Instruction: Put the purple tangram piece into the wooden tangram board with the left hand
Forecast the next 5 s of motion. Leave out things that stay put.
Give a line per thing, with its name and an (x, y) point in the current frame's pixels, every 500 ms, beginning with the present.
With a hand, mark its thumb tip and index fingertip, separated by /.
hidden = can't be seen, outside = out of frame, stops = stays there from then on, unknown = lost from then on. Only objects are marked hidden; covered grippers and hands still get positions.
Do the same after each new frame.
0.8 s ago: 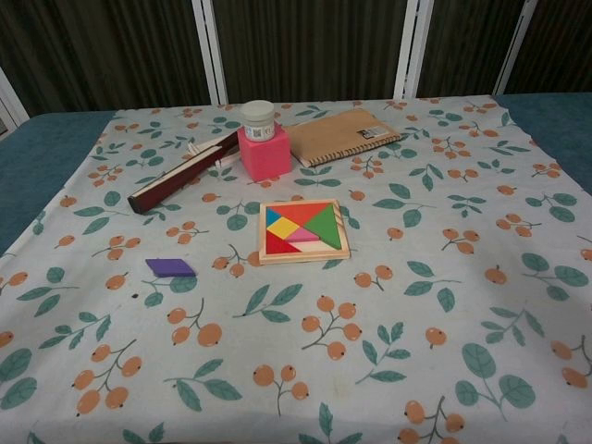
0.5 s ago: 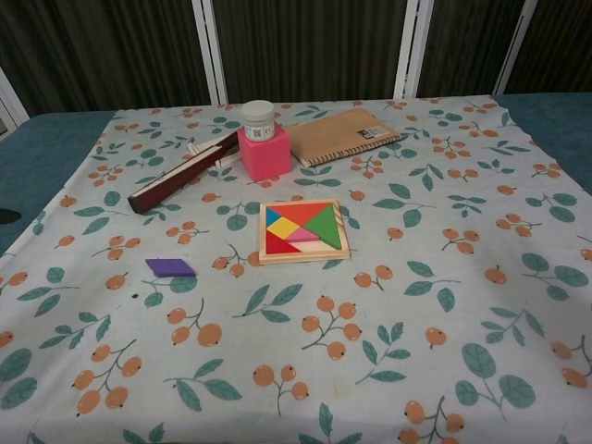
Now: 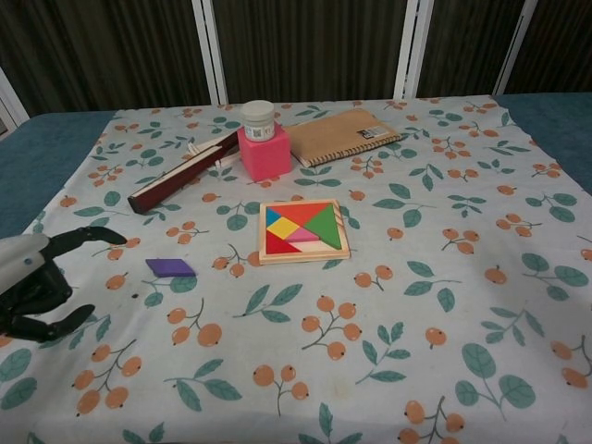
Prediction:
purple parallelogram tangram piece: (170, 267) (170, 267) (170, 267) (171, 267) (196, 249) (262, 225) (302, 228) (321, 234) (319, 238) (317, 243) (317, 243)
five-fingered robot hand: (93, 307)/(126, 241) (154, 286)/(170, 246) (164, 277)/(174, 254) (165, 276)/(171, 258) (189, 259)/(194, 240) (257, 235)/(258, 217) (297, 237)/(296, 220) (315, 243)/(313, 226) (314, 244)/(313, 225) (315, 246)/(316, 224) (322, 254)/(323, 230)

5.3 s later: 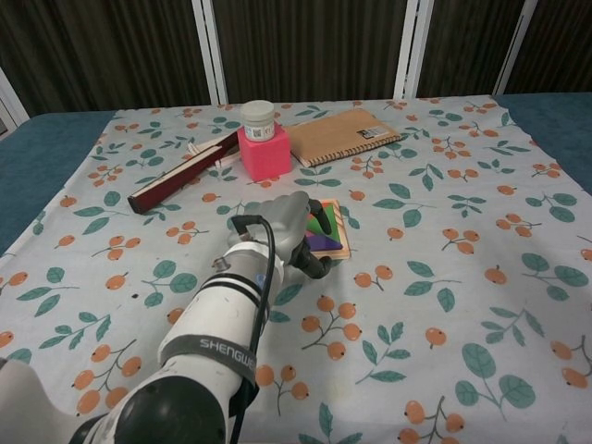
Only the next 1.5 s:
five-fingered robot hand: (327, 259)/(329, 233) (328, 262)/(330, 238) (336, 267)/(340, 243) (356, 262)/(359, 232)

